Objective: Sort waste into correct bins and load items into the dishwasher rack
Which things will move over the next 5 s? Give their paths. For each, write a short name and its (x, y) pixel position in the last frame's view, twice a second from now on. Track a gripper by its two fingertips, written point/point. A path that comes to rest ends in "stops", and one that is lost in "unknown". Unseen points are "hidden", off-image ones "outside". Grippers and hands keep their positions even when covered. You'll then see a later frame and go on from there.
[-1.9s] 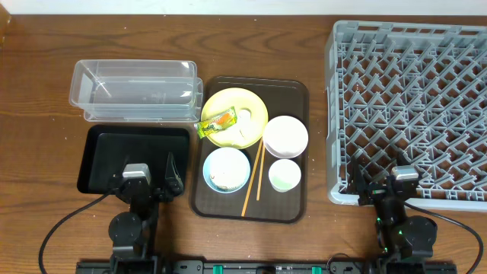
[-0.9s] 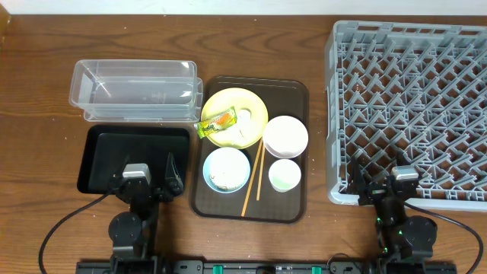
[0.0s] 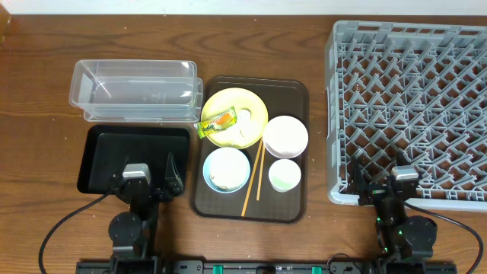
yellow-green snack wrapper: (216, 123) (216, 123) (216, 123) (216, 123) (216, 123) (216, 118) (216, 113) (209, 107) (175, 97) hidden (155, 94)
robot's left gripper: (128, 158)/(167, 153) (127, 159)/(167, 153) (129, 139)/(170, 134) (151, 134)/(188, 130) (154, 121)/(191, 118) (187, 126)/(216, 127) (202, 126)/(209, 126) (196, 109)/(196, 109) (148, 92)/(157, 90) (154, 95)/(176, 92) (205, 91)/(226, 94)
robot's right gripper: (353, 157)/(394, 153) (354, 156)/(393, 154) (356, 151)/(396, 150) (359, 138)/(401, 140) (354, 138)/(394, 141) (356, 135)/(396, 138) (357, 134)/(397, 137) stops

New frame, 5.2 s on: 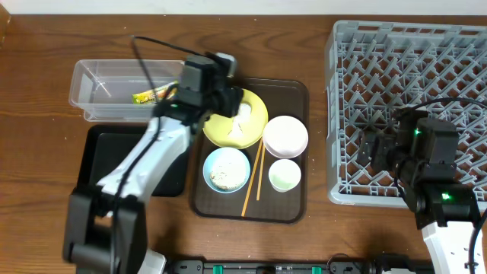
yellow-green snack wrapper: (155, 94) (155, 94) (155, 94) (155, 93) (151, 91) (147, 89) stops
crumpled white napkin: (241, 120) (241, 121) (240, 122) hidden hidden hidden (151, 104) stops
light blue bowl: (226, 170) (226, 170) (226, 170) (226, 170) (226, 170) (226, 170) (226, 170) (226, 170) (226, 170) (226, 173) (214, 167)
white rice: (227, 172) (227, 172) (227, 172) (227, 172) (227, 172) (227, 172) (227, 172) (227, 172) (227, 172) (227, 176) (215, 170)
robot's left gripper: (225, 87)/(244, 92) (235, 109)/(252, 114) (240, 112)/(241, 112) (173, 68)/(178, 68) (145, 73)/(167, 71) (194, 114)/(215, 115) (227, 145)/(249, 146) (239, 168)/(259, 169) (243, 177)/(255, 178) (248, 175)/(249, 175) (240, 164)/(241, 164)
robot's right gripper: (359, 135)/(401, 139) (359, 137)/(400, 141) (359, 137)/(400, 141) (360, 137)/(401, 141) (361, 137)/(402, 141) (362, 137)/(403, 141) (361, 142)/(402, 147) (360, 152)/(401, 156) stops

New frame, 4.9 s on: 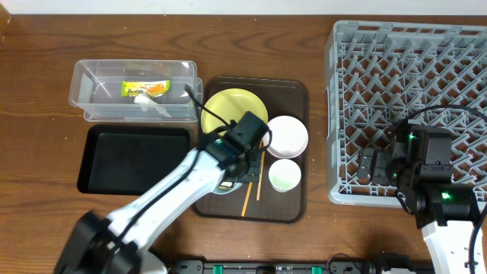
light blue bowl: (222, 171) (181, 151) (175, 145) (164, 139) (160, 138) (158, 138) (156, 138) (156, 137) (161, 139) (191, 153) (214, 162)
white rice: (223, 174) (182, 155) (167, 155) (155, 161) (153, 162) (153, 162) (153, 161) stops
robot's left gripper: (245, 169)/(245, 169) (199, 143)/(200, 143) (183, 139)/(184, 138) (167, 132)/(167, 132) (158, 131)/(157, 131) (159, 137)/(158, 136) (158, 132)/(158, 132) (156, 133)/(156, 132) (161, 135)/(161, 134) (202, 164)/(202, 164) (231, 163)/(232, 163)

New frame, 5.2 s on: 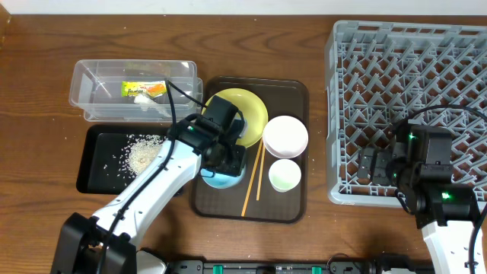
pale green-white cup: (285, 175) (285, 175) (285, 175) (275, 149) (272, 122) (293, 120) (295, 126) (297, 126) (298, 122) (323, 116) (383, 134)
robot's left gripper: (232, 163)/(241, 165) (240, 156)/(260, 161) (262, 167)/(281, 176) (270, 166)/(271, 167) (255, 108)/(256, 108) (284, 123)/(284, 123) (285, 126)/(286, 126) (289, 130)/(290, 129) (287, 130)/(290, 126) (258, 133)/(268, 128) (201, 126)/(218, 122)
robot's right gripper: (359, 154)/(401, 159) (359, 154)/(401, 159) (359, 154)/(401, 159) (359, 154)/(400, 159) (326, 142)/(357, 130) (302, 158)/(310, 129) (304, 146)/(308, 116) (299, 147)/(301, 121) (299, 138)/(303, 120) (317, 126)/(330, 117) (389, 135)/(413, 139)

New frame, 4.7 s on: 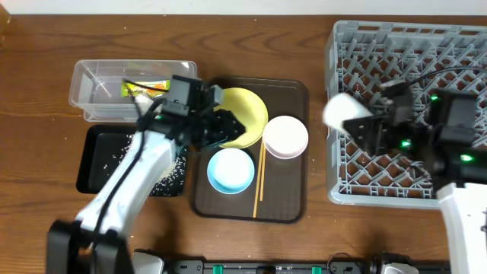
pale green-white cup: (346, 114) (407, 147) (404, 154) (403, 159) hidden hidden hidden hidden (403, 159) stops
pale pink bowl: (285, 137) (285, 137) (285, 137) (285, 137) (285, 137) (285, 137) (285, 137) (285, 137) (330, 64) (386, 34) (392, 33)
robot's left gripper: (230, 134)/(244, 129) (197, 128)/(214, 124) (192, 133)/(212, 129) (191, 137)/(212, 132) (191, 149)/(211, 144) (191, 149)/(211, 145) (191, 150)/(211, 145) (190, 150)/(211, 145) (186, 148)/(207, 144) (174, 140)/(196, 135) (174, 140)/(196, 135)
robot's right gripper: (347, 123)/(365, 121) (403, 148)/(427, 154) (391, 149)/(431, 162) (381, 134)/(419, 148) (322, 106)/(350, 99) (294, 121)/(313, 114) (303, 130)/(304, 130) (305, 130)/(305, 130) (359, 55)/(359, 55) (422, 30)/(422, 30) (410, 38)/(410, 38)

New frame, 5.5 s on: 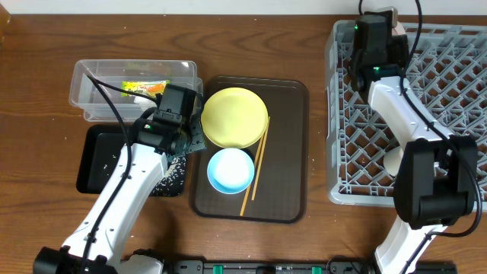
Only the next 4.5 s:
light blue bowl: (231, 170) (231, 170) (231, 170) (231, 170) (231, 170) (229, 171) (277, 107) (305, 68) hidden hidden
pale pink bowl: (385, 37) hidden hidden hidden hidden (354, 68) stops
wooden chopstick: (252, 176) (252, 176) (252, 176) (252, 176) (252, 176) (252, 176) (260, 175) (265, 174) stops
wooden chopstick: (261, 158) (261, 158) (261, 158) (261, 158) (261, 158) (261, 158) (274, 160) (284, 161) stops
robot's left gripper: (174, 139)/(196, 134) (174, 139)/(196, 134) (169, 140)/(191, 135) (127, 149)/(147, 135) stops
robot's right gripper: (400, 43)/(400, 43) (380, 54)/(380, 54) (358, 55)/(373, 52) (283, 107)/(297, 102) (243, 158)/(255, 150) (245, 168)/(250, 165) (268, 119)/(268, 119) (392, 45)/(392, 45) (476, 27)/(476, 27) (453, 52)/(453, 52)

